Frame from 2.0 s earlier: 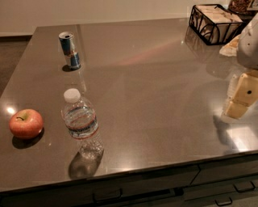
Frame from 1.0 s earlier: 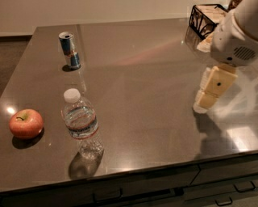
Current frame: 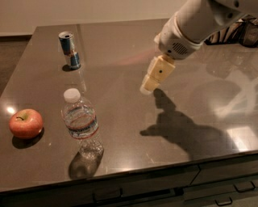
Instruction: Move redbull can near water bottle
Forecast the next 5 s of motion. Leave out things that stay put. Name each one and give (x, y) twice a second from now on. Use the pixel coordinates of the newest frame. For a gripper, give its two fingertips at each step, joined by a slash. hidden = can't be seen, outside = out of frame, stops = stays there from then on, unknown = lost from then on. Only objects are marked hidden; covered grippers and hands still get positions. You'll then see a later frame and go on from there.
robot gripper: (144, 91)/(155, 40) (118, 86)/(132, 38) (94, 81)/(112, 36) (76, 77)/(94, 35) (69, 73)/(83, 32) (66, 69)/(79, 30) (62, 65)/(75, 28) (61, 61)/(74, 27) (59, 57)/(73, 26) (60, 53)/(72, 27) (66, 50)/(73, 34)

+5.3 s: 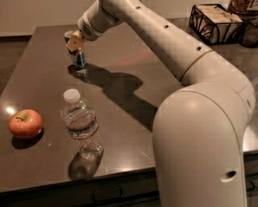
blue and silver Red Bull can: (75, 50) (87, 53) (99, 57) (111, 63) (123, 76) (121, 89) (119, 102) (116, 110) (115, 116) stops
robot gripper: (70, 48)/(74, 39) (83, 52)/(87, 41) (96, 56)/(100, 42) (109, 63)/(112, 48) (123, 76)/(122, 61) (122, 91)/(119, 72) (120, 106)/(116, 85) (118, 114)/(112, 93) (116, 120)/(110, 99) (114, 120)/(109, 98) (121, 129)/(107, 88)

